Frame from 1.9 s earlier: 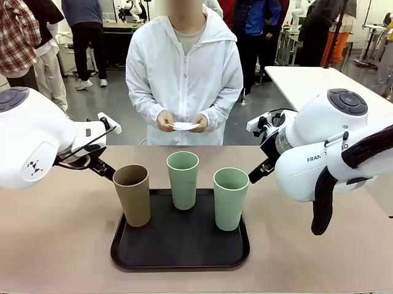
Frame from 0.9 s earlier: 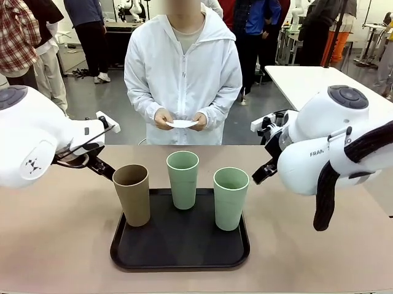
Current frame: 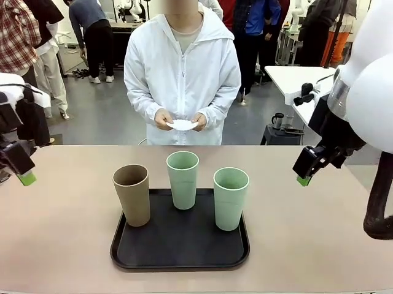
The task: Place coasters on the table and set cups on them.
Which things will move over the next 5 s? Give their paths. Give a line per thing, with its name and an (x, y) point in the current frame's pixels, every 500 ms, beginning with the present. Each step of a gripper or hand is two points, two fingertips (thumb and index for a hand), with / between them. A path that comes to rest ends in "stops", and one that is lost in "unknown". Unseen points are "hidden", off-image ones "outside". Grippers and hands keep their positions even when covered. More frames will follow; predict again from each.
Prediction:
white scalloped coaster: (180, 125) (180, 124) (180, 122) (179, 122) (178, 122) (177, 123) (176, 125) (146, 139) (72, 171) (63, 180) (64, 181)
hand on the left: (172, 123)/(172, 127) (172, 122)/(172, 126) (172, 120)/(172, 125) (173, 120)/(172, 125) (172, 121)/(172, 126) (171, 122)/(171, 126) (169, 124)/(170, 128) (139, 138)/(138, 139) (69, 166)/(61, 161) (61, 174)/(49, 166) (99, 153)/(92, 148)
hand on the right: (192, 121)/(194, 127) (193, 121)/(194, 126) (193, 120)/(193, 126) (192, 120)/(191, 125) (191, 120)/(191, 126) (189, 121)/(190, 126) (188, 122)/(188, 128) (189, 122)/(187, 127) (193, 119)/(190, 124) (193, 119)/(189, 124) (187, 119)/(183, 124)
robot's left gripper: (33, 184)/(8, 170) (34, 184)/(9, 170) outside outside outside outside stops
robot's right gripper: (333, 166)/(302, 181) (334, 166)/(302, 181) (354, 153)/(339, 139) outside outside outside stops

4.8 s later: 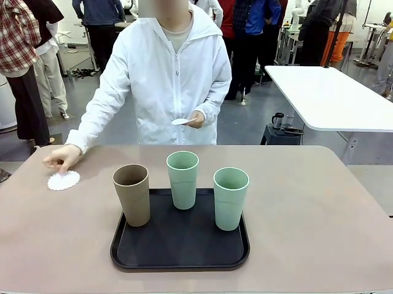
white scalloped coaster: (183, 121) (176, 122) (173, 123) (176, 123) (186, 123) stops
white scalloped coaster: (184, 121) (177, 122) (175, 123) (178, 123) (189, 123) stops
hand on the left: (61, 173)/(45, 162) (157, 123)/(162, 127) (167, 121)/(166, 125) (169, 120)/(168, 125) (179, 122)/(178, 127) stops
hand on the right: (190, 119)/(186, 124) (182, 120)/(179, 125) (180, 120)/(179, 125) (186, 120)/(185, 126) (196, 121)/(195, 126) stops
robot's left gripper: outside outside (2, 133)/outside (45, 158)/(41, 150) (55, 166)/(59, 144) (57, 167)/(60, 145) (61, 155)/(76, 137) (62, 170)/(85, 151) (80, 191)/(94, 171) (91, 191)/(101, 171) (91, 192)/(102, 172)

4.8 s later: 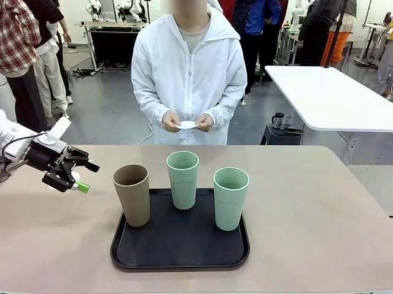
brown cup: (132, 195) (132, 195) (132, 195) (132, 195) (133, 195) (133, 195) (135, 195) (136, 195) (136, 194) (135, 176) (133, 148)
robot's left gripper: (91, 192)/(101, 172) (93, 191)/(103, 172) (97, 200)/(109, 180) (101, 204)/(115, 184) (116, 202)/(128, 183) (126, 208)/(138, 188) (130, 212)/(144, 191) (137, 218)/(151, 197) (143, 215)/(152, 202) (140, 193)/(150, 174) (140, 171)/(149, 153)

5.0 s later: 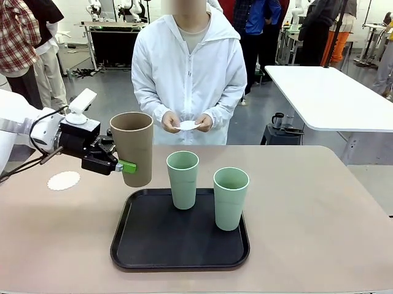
brown cup: (133, 148) (128, 144) (67, 105) (39, 115) (42, 129) (42, 129) (43, 136) (44, 144) (46, 153) (48, 156) (50, 157)
robot's left gripper: (140, 171)/(149, 153) (133, 165)/(141, 147) (76, 123)/(80, 109) (49, 132)/(53, 120) (51, 145)/(56, 132) (51, 146)/(56, 133) (52, 151)/(57, 140) (48, 160)/(55, 149) (51, 170)/(59, 158) (55, 172)/(62, 159) (58, 172)/(65, 159)

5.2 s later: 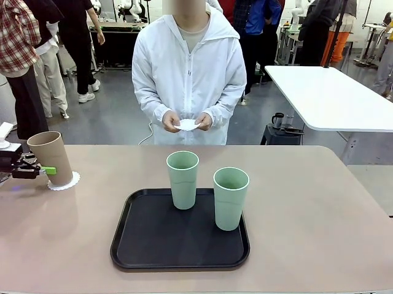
robot's left gripper: (59, 172)/(66, 160) (59, 174)/(66, 160) (58, 176)/(66, 162) (55, 180)/(63, 167) (43, 185)/(54, 172) (24, 172)/(31, 158) (25, 150)/(21, 133) (11, 158)/(8, 141) (9, 160)/(7, 142) stops

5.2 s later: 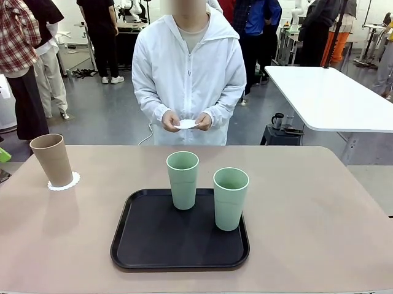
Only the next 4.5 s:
white scalloped coaster: (186, 124) (186, 124) (186, 124) (186, 125) (185, 125) (184, 127) (182, 134) (179, 140) (177, 143) hidden
white scalloped coaster: (189, 124) (189, 124) (189, 124) (189, 125) (189, 125) (190, 124) (192, 122) (195, 120) stops
hand on the left: (179, 124)/(178, 129) (179, 125)/(178, 129) (179, 125)/(177, 129) (179, 125)/(177, 129) (179, 126)/(177, 129) (177, 128)/(175, 131) (174, 133)/(171, 137) (171, 139)/(168, 142) (171, 145)/(167, 149) (177, 152)/(173, 156)
hand on the right: (196, 123)/(196, 127) (196, 123)/(196, 127) (195, 123)/(196, 127) (195, 123)/(196, 127) (196, 123)/(196, 128) (197, 123)/(196, 127) (199, 121)/(198, 125) (202, 118)/(199, 123) stops
robot's left gripper: (8, 161)/(1, 145) outside outside outside outside outside outside outside stops

